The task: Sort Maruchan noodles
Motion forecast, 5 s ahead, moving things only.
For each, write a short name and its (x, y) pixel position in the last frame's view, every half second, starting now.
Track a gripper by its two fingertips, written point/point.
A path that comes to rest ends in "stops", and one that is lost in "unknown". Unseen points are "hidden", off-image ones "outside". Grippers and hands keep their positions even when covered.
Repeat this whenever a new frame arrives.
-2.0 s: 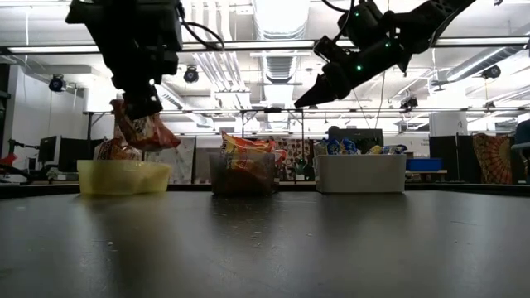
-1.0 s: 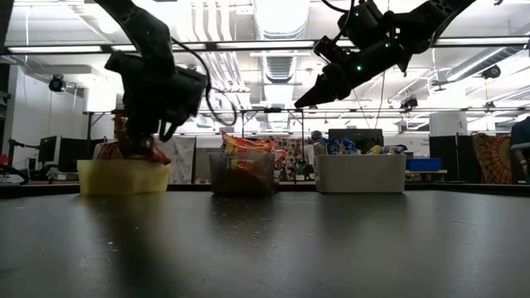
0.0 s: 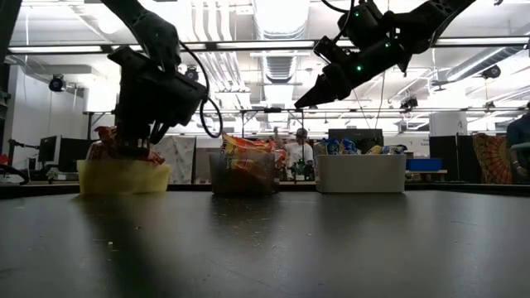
left gripper: (132, 166)/(129, 164) (142, 166)/(132, 161) (152, 166)/(135, 159) (161, 153)/(146, 148) (169, 132)/(163, 130) (144, 155)/(140, 154) (132, 176)/(128, 175) (141, 158)/(137, 156) (149, 139)/(145, 137) (149, 108)/(145, 107) (142, 68)/(140, 69)
right gripper: (294, 104)/(296, 107) (294, 105)/(296, 107) (294, 105)/(296, 107) (294, 105)/(296, 108) (294, 105)/(296, 108) (294, 104)/(296, 107) (294, 104)/(296, 107) (297, 101)/(300, 103) (300, 97)/(303, 99) (326, 85)/(329, 88) (368, 68)/(370, 71)

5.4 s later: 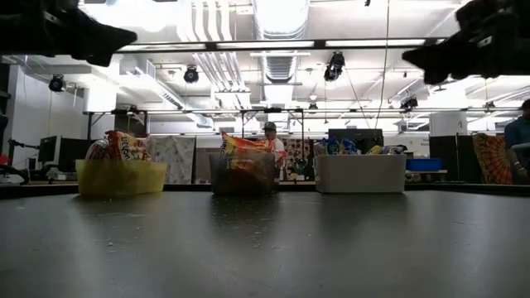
left gripper: (137, 36)/(136, 38) (135, 35)/(134, 38) (133, 35)/(132, 38) (136, 41)/(136, 44) (139, 47)/(139, 51) (141, 51)/(140, 55) stops
right gripper: (402, 55)/(403, 58) (407, 52)/(409, 55) (412, 50)/(414, 53) stops

